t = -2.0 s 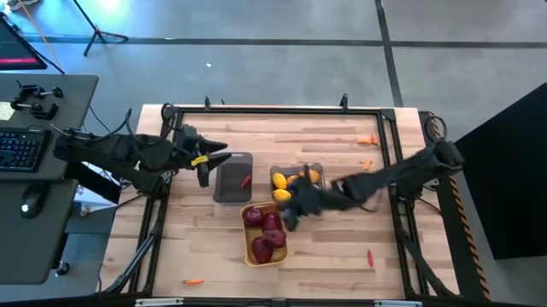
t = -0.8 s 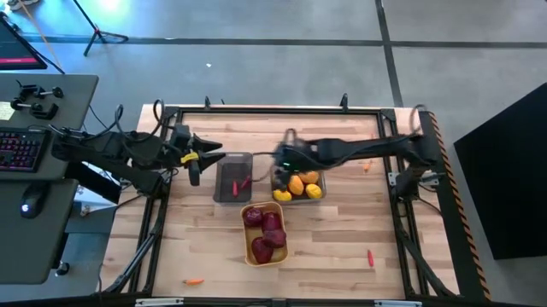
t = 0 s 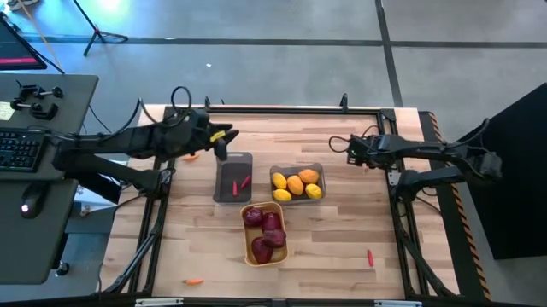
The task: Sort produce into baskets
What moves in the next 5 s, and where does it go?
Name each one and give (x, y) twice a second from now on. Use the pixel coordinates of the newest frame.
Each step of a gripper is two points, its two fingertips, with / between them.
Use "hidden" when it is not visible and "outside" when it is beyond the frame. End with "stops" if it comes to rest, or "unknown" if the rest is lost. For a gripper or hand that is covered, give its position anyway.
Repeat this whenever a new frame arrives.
orange chili pepper: (368, 165) hidden hidden hidden (228, 188) stops
robot's left gripper: (232, 126)/(238, 130) (237, 137)/(241, 142) (209, 118)/(214, 123) (203, 112)/(208, 117) (210, 121)/(214, 126) (211, 124)/(216, 129) (192, 151)/(199, 154) (188, 152)/(196, 155) (190, 154)/(196, 159) (194, 150)/(195, 150) (223, 150)/(223, 150)
robot's right gripper: (362, 161)/(374, 163) (362, 165)/(373, 167) (353, 156)/(354, 156) (275, 151)/(275, 151) (235, 176)/(238, 172) (266, 151)/(271, 143) (302, 158)/(308, 155) (299, 156)/(304, 153) stops

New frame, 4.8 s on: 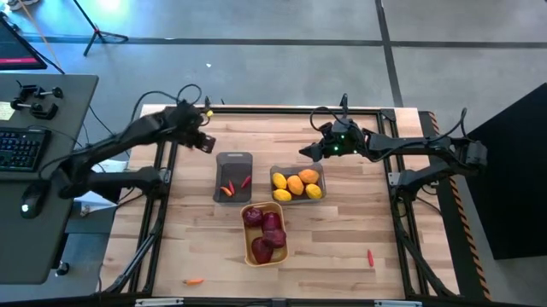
small orange pepper: (364, 142) (364, 142) (364, 142) (364, 142) hidden hidden hidden (284, 134) (256, 153) (236, 167) (233, 168)
robot's left gripper: (207, 142)/(207, 142) (228, 157)/(228, 157) (226, 155)/(230, 158) (225, 154)/(231, 158) (224, 153)/(231, 157) (224, 151)/(230, 155) (223, 148)/(230, 152) (210, 125)/(217, 129) (204, 123)/(211, 125) (206, 126)/(212, 129) (204, 129)/(211, 132)
robot's right gripper: (299, 152)/(305, 150) (299, 153)/(304, 151) (299, 154)/(304, 152) (337, 119)/(347, 117) (357, 130)/(365, 133) (357, 140)/(362, 146) (362, 141)/(362, 142) (308, 125)/(308, 125) (255, 163)/(255, 163) (233, 175)/(236, 172) (278, 193)/(279, 186)

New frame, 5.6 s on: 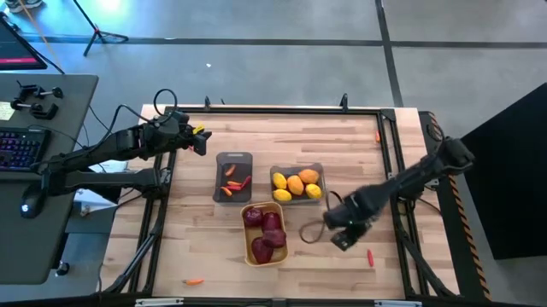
red chili pepper: (370, 258) (370, 258) (370, 258) (370, 258) hidden hidden (228, 188) stops
robot's left gripper: (204, 129)/(211, 133) (204, 129)/(211, 133) (204, 129)/(211, 133) (205, 130)/(212, 133) (205, 130)/(212, 133) (205, 130)/(212, 133) (207, 128)/(213, 131) (192, 142)/(200, 143) (187, 147)/(195, 144) (186, 147)/(193, 143) (196, 147)/(197, 147)
robot's right gripper: (349, 245)/(356, 239) (368, 260)/(377, 255) (368, 260)/(375, 257) (362, 259)/(362, 258) (286, 184)/(286, 184) (233, 176)/(234, 173) (251, 171)/(253, 162) (280, 160)/(283, 152) (283, 164)/(284, 156) (285, 163)/(286, 155) (288, 160)/(289, 151)

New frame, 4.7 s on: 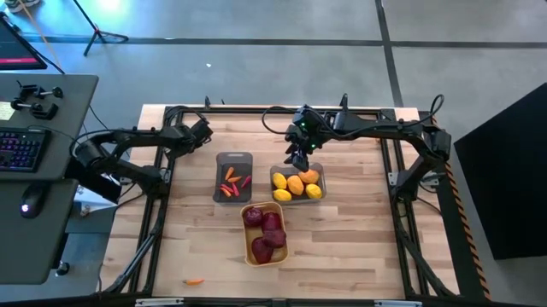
robot's left gripper: (186, 147)/(192, 144) (210, 137)/(210, 137) (235, 169)/(235, 169) (226, 174)/(227, 174) (224, 168)/(225, 168) (228, 167)/(229, 168) (228, 168)/(231, 173) (225, 192)/(229, 197) (196, 265)/(199, 271) (193, 284)/(194, 288) (190, 277)/(192, 281)
robot's right gripper: (285, 163)/(286, 155) (292, 149)/(294, 140) (294, 144)/(296, 136) (294, 149)/(296, 141) (278, 167)/(281, 160) (272, 182)/(276, 175) (279, 191)/(283, 182) (295, 193)/(299, 183) (300, 192)/(304, 181) (301, 183)/(306, 173) (301, 183)/(306, 173)

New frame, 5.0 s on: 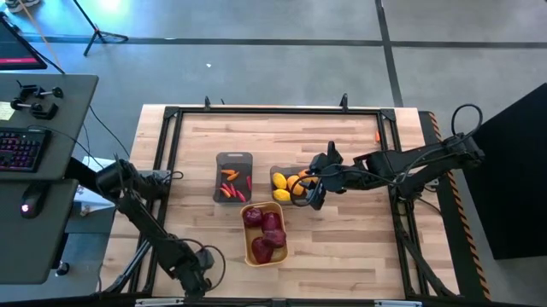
orange chili pepper: hidden hidden hidden hidden hidden (230, 184) (234, 183) (238, 182) stops
robot's left gripper: (190, 277)/(192, 281) (194, 265)/(195, 269) (192, 266)/(193, 270) (193, 264)/(193, 268) (208, 240)/(208, 241) (229, 173)/(229, 174) (236, 168)/(237, 169) (236, 173)/(239, 177) (234, 175)/(236, 179) (242, 144)/(245, 148) (234, 124)/(237, 127)
robot's right gripper: (301, 183)/(306, 173) (301, 182)/(306, 172) (300, 180)/(306, 170) (301, 180)/(307, 170) (304, 181)/(310, 171) (312, 179)/(318, 169) (313, 177)/(319, 168) (314, 173)/(321, 165) (347, 164)/(358, 163) (368, 144)/(369, 144) (380, 136)/(380, 136)

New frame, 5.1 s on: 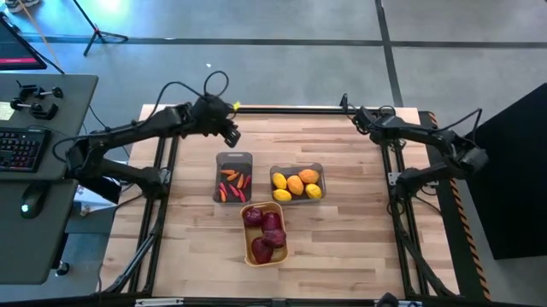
robot's left gripper: (233, 124)/(237, 126) (228, 114)/(231, 116) (227, 113)/(230, 115) (227, 113)/(230, 115) (227, 113)/(230, 115) (227, 113)/(230, 116) (227, 113)/(230, 115) (227, 113)/(230, 115) (227, 113)/(230, 115) (234, 117)/(237, 120) (218, 105)/(220, 107)
robot's right gripper: (382, 136)/(382, 136) (379, 138)/(379, 138) (374, 139)/(374, 139) (368, 141)/(368, 141) (343, 161)/(343, 161) (338, 161)/(338, 161) (329, 167)/(335, 166) (327, 168)/(333, 165) (328, 160)/(334, 157) (331, 162)/(335, 159) (321, 143)/(321, 143)

